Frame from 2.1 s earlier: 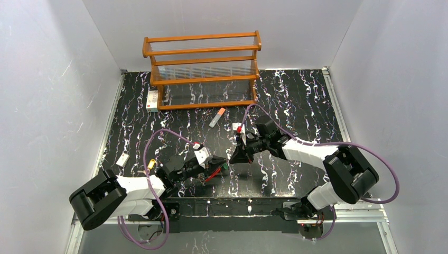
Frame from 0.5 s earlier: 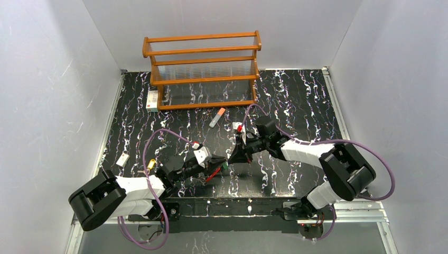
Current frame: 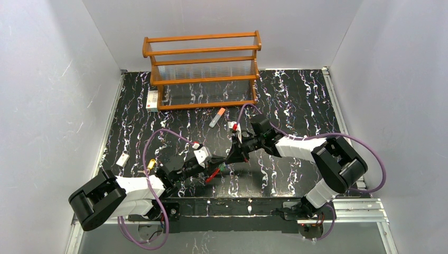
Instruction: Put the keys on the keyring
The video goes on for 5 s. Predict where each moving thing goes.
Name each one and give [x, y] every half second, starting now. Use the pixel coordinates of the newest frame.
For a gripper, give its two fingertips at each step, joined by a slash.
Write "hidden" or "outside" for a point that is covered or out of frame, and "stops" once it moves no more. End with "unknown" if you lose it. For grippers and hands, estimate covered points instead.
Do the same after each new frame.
robot's left gripper: [228, 159]/[228, 159] [227, 157]/[227, 157] [232, 154]/[234, 161] [216, 149]/[222, 157] [203, 168]/[209, 171] [205, 182]/[208, 182] [207, 167]/[207, 167] [206, 152]/[206, 152] [198, 147]/[201, 148] [200, 149]/[206, 152] [207, 149]/[212, 153]
robot's right gripper: [225, 162]/[225, 162] [230, 160]/[232, 150] [236, 150]/[248, 138] [233, 148]/[246, 140] [230, 159]/[239, 155] [230, 163]/[236, 160] [233, 168]/[234, 167] [227, 181]/[231, 179] [228, 170]/[234, 164] [226, 160]/[228, 150] [225, 157]/[224, 151]

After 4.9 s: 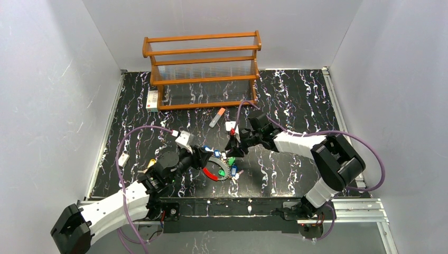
robot's left gripper: [206, 148]/[212, 153] [208, 149]/[213, 154] [207, 149]/[213, 153] [207, 149]/[213, 154] [212, 153]/[215, 157] [215, 153]/[219, 159] [216, 150]/[221, 156] [217, 153]/[220, 161] [219, 153]/[221, 161] [220, 146]/[224, 153] [217, 144]/[221, 151]
robot's right gripper: [225, 156]/[225, 150] [224, 159]/[223, 153] [222, 160]/[221, 156] [222, 158]/[222, 158] [223, 161]/[223, 161] stops

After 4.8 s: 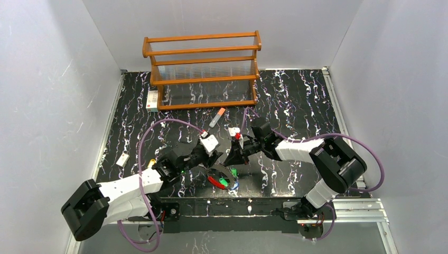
large keyring with red grip and tagged keys: [221, 176] [220, 175] [219, 175] [219, 175] [219, 175] [218, 175] [216, 169] [214, 164] stops
robot's left gripper: [220, 144]/[223, 152] [210, 146]/[215, 153] [206, 152]/[212, 158] [201, 163]/[207, 167] [199, 176]/[206, 177] [203, 172]/[206, 172] [202, 162]/[204, 162] [194, 154]/[200, 155] [193, 158]/[200, 159] stops
robot's right gripper: [224, 164]/[224, 164] [222, 162]/[222, 158] [223, 149]/[229, 136] [237, 143]/[252, 134] [244, 165]/[258, 163] [238, 176]/[243, 175] [226, 171]/[228, 170] [227, 162]/[233, 161] [228, 171]/[233, 170] stops

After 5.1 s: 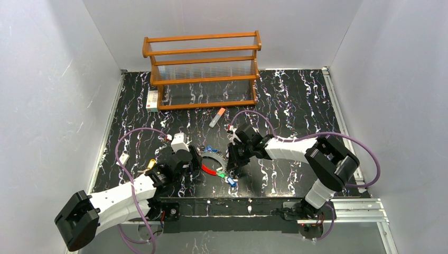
robot's left gripper: [194, 159]/[201, 160] [194, 159]/[201, 160] [194, 159]/[201, 160] [194, 159]/[201, 160] [195, 155]/[202, 157] [208, 146]/[213, 150] [219, 147]/[222, 154] [227, 153]/[228, 159] [231, 156]/[231, 158] [232, 156]/[232, 156] [224, 155]/[224, 155]
robot's right gripper: [227, 169]/[229, 168] [226, 169]/[231, 168] [227, 169]/[229, 169] [226, 170]/[228, 170] [226, 167]/[226, 167] [231, 151]/[231, 151] [232, 156]/[232, 156] [230, 158]/[230, 158] [230, 159]/[230, 159] [229, 160]/[230, 151] [230, 157]/[235, 139]

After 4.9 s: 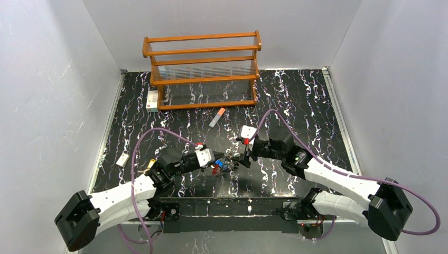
large keyring with red grip and tagged keys: [223, 164] [220, 166] [219, 166] [220, 166] [221, 169] [221, 170] [221, 169] [212, 154] [189, 124] [178, 94] [176, 92]
robot's left gripper: [226, 154]/[226, 154] [222, 156]/[222, 156] [223, 155]/[223, 155] [223, 155]/[223, 156] [223, 153]/[224, 156] [225, 155]/[225, 158] [226, 156]/[226, 156] [222, 140]/[222, 140] [187, 112]/[187, 112] [165, 80]/[165, 80] [163, 77]/[163, 77]
robot's right gripper: [230, 158]/[235, 139] [228, 160]/[229, 148] [224, 159]/[224, 155] [224, 155]/[224, 155] [225, 158]/[225, 158] [226, 160]/[226, 160] [225, 159]/[225, 154] [223, 151]/[229, 130] [214, 142]/[225, 127] [188, 165]/[197, 152] [154, 163]/[162, 150]

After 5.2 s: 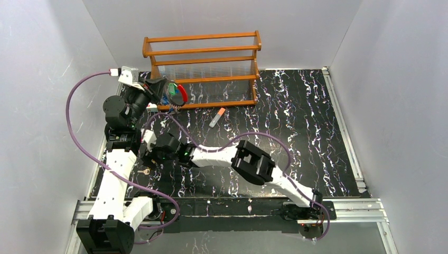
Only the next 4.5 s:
large keyring with red grip and tagged keys: [176, 93] [180, 96] [182, 98] [189, 100] [194, 99] [183, 115] [190, 135] [190, 151] [189, 156] [190, 156]
key with yellow tag: [149, 166] hidden hidden hidden [213, 163] stops
robot's left gripper: [165, 79]/[165, 79] [167, 81]/[167, 81] [170, 84]/[170, 84] [173, 87]/[173, 87] [181, 91]/[181, 91] [176, 95]/[176, 95] [181, 127]/[181, 127] [184, 141]/[184, 141] stops
robot's right gripper: [142, 164]/[149, 151] [140, 174]/[144, 164] [163, 158]/[165, 155] [197, 162]/[199, 160] [213, 157]/[219, 152] [225, 165]/[232, 159] [226, 170]/[227, 159] [221, 174]/[219, 165] [214, 167]/[212, 160] [215, 163]/[215, 163]

